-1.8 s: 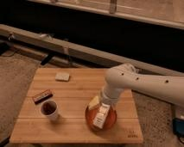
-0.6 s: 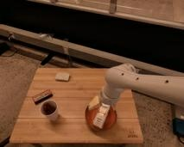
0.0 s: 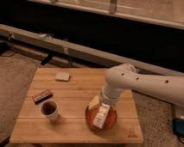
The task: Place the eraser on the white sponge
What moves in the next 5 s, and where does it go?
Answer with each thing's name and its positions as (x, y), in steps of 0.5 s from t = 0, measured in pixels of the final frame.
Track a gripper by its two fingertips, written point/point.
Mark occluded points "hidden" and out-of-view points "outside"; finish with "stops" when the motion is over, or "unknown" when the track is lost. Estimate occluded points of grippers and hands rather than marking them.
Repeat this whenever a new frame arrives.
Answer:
robot's right gripper: (112, 110)/(90, 112) (112, 110)/(90, 112) (112, 110)/(90, 111) (102, 106)/(81, 109) (84, 97)/(63, 105) (71, 90)/(53, 101) (64, 87)/(48, 100) (56, 91)/(40, 105) (54, 95)/(39, 110) (48, 94)/(34, 109) (46, 92)/(33, 107)

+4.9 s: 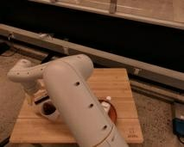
rectangular black eraser with label: (43, 97) (43, 97) (43, 97) (43, 97) (43, 97) (43, 97) (44, 97) (45, 97) (46, 96) (47, 96) (48, 93)
robot's right gripper: (46, 92)/(32, 107) (46, 92)/(33, 107) (47, 90)/(34, 105) (47, 88)/(35, 102) (47, 89)/(36, 104) (47, 91)/(36, 106) (47, 90)/(37, 105) (50, 90)/(40, 105) (49, 91)/(40, 106) (48, 91)/(40, 106) (46, 95)/(43, 102)

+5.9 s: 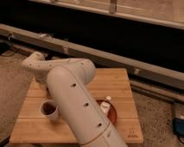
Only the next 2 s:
rectangular black eraser with label: (51, 87) hidden (57, 73) stops
robot's right gripper: (48, 89)/(48, 90) (54, 80)/(53, 81) (56, 77)/(55, 78) (59, 75)/(56, 79) (61, 70)/(53, 81)

